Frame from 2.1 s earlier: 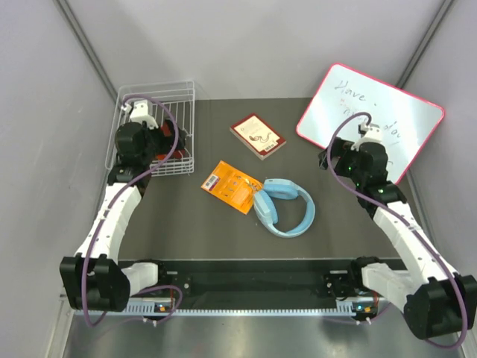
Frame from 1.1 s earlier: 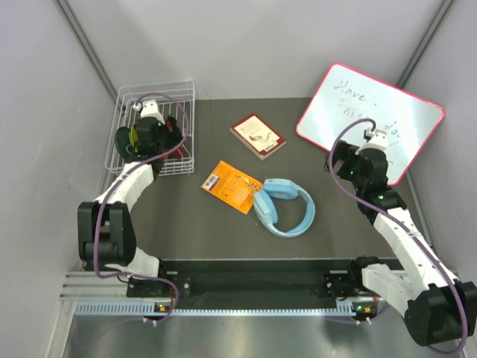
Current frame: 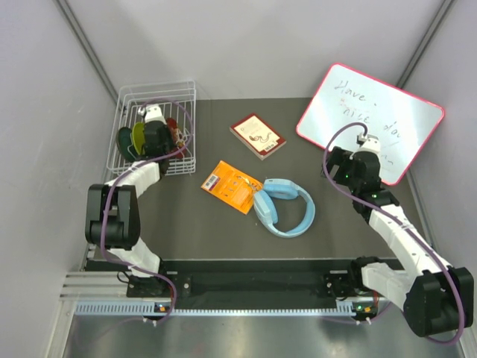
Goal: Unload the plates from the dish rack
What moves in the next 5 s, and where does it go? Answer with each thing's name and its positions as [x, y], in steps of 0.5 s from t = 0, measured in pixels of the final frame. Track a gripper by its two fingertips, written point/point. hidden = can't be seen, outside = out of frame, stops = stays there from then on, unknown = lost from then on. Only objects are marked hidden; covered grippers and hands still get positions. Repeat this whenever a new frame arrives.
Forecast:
red floral plate: [174, 139] [175, 139] [173, 137] [184, 138] [220, 149] [254, 160] [262, 166] [305, 168] [338, 176] [338, 191] [338, 196]
robot's left gripper: [165, 137]/[168, 136] [171, 138]/[173, 138] [164, 134]/[166, 134] [162, 120]/[165, 119] [217, 142]/[219, 142] [239, 151]/[240, 151] [250, 159]/[251, 159] [244, 159]/[256, 160] [197, 142]/[222, 143] [186, 148]/[212, 147] [176, 151]/[201, 148]
robot's right gripper: [324, 164]/[348, 170] [324, 165]/[348, 172] [324, 166]/[348, 172] [317, 168]/[340, 173] [302, 165]/[319, 167] [283, 168]/[298, 169] [276, 170]/[280, 169] [312, 169]/[312, 169] [355, 190]/[355, 190] [350, 197]/[352, 199] [349, 202]/[354, 207]

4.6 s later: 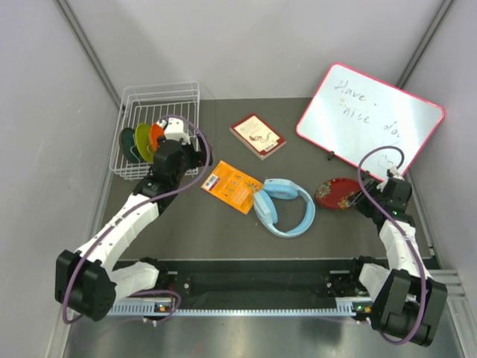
orange plate: [160, 142] hidden hidden hidden [162, 141] hidden hidden [215, 139] [259, 164] [269, 170] [325, 169]
robot's left gripper: [184, 148]/[210, 147] [174, 152]/[199, 148] [163, 154]/[188, 148] [149, 149]/[173, 141] [155, 147]/[162, 145] [154, 150]/[155, 150] [150, 140]/[150, 140] [207, 142]/[207, 142] [242, 165]/[243, 165] [253, 173]/[253, 173] [231, 169]/[249, 170]
robot's right gripper: [349, 198]/[353, 201] [347, 205]/[354, 211] [351, 198]/[365, 209] [355, 186]/[371, 197] [352, 187]/[366, 197] [351, 187]/[365, 197] [350, 182]/[370, 194] [321, 171]/[338, 175] [281, 174]/[296, 176] [283, 168]/[283, 168] [346, 165]/[346, 165]

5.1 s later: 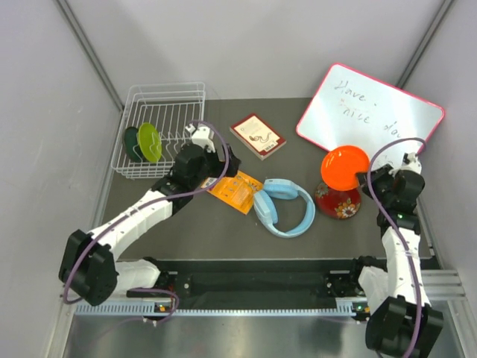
orange plate: [345, 168] [343, 191] [340, 195] stops
lime green plate: [149, 142] [149, 142] [149, 142] [149, 142] hidden [149, 142] [149, 142] [150, 142] [151, 139] [149, 136] [156, 125]
robot's left gripper: [217, 159]/[240, 161] [174, 148]/[200, 144] [168, 152]/[192, 146] [168, 154]/[192, 147] [159, 155]/[183, 147] [138, 151]/[162, 140] [136, 151]/[156, 141] [137, 145]/[149, 138] [143, 147]/[143, 147] [143, 148]/[144, 148] [139, 137]/[139, 137]
robot's right gripper: [358, 174]/[358, 174] [356, 197]/[356, 197] [351, 198]/[353, 201] [346, 196]/[359, 207] [351, 190]/[367, 201] [346, 188]/[361, 199] [346, 182]/[362, 192] stops

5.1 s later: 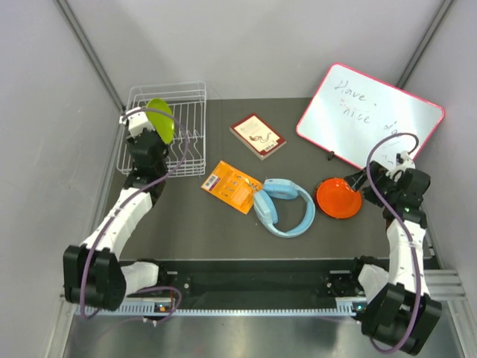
lime green plate: [160, 121] [243, 151] [269, 167] [277, 173] [304, 181] [333, 189] [338, 192] [336, 196] stops
robot's left gripper: [150, 133]/[150, 132] [231, 158]/[231, 158] [253, 170]/[253, 170] [262, 175]/[262, 175] [244, 169]/[263, 171] [177, 149]/[204, 145] [154, 152]/[180, 143] [142, 152]/[166, 141] [126, 156]/[147, 142] [125, 149]/[141, 138] [131, 145]/[134, 143]
robot's right gripper: [346, 178]/[363, 188] [328, 175]/[344, 181] [296, 179]/[311, 181] [294, 176]/[294, 176] [335, 176]/[335, 176] [354, 197]/[354, 197] [354, 200]/[354, 200] [348, 197]/[361, 207] [353, 186]/[368, 196] [348, 183]/[362, 193] [346, 183]/[359, 192]

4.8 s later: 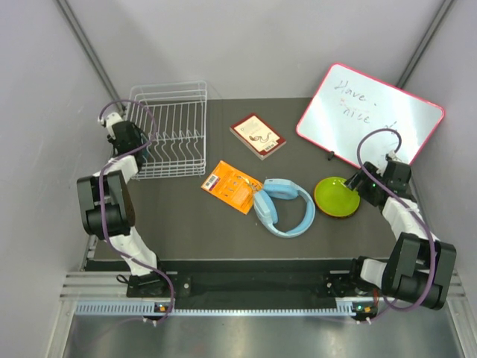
dark teal plate: [139, 145] [139, 146] hidden [154, 130] [207, 153] [252, 174] [266, 183] [282, 188] [309, 191] [336, 193] [338, 198]
white wire dish rack: [164, 131] [165, 128] [172, 129] stops
robot's left gripper: [127, 147]/[134, 143] [132, 144]/[136, 143] [140, 146]/[144, 145] [129, 132]/[133, 131] [199, 157]/[202, 156] [243, 172]/[246, 171] [256, 180]/[258, 180] [246, 179]/[260, 181] [199, 171]/[221, 171] [171, 169]/[196, 166] [168, 177]/[191, 172]
robot's right gripper: [346, 183]/[360, 192] [345, 183]/[359, 192] [345, 181]/[361, 192] [345, 178]/[366, 189] [317, 176]/[334, 180] [281, 186]/[296, 186] [281, 180]/[281, 180] [310, 181]/[310, 181] [348, 192]/[348, 192] [351, 196]/[352, 196] [343, 193]/[357, 204]

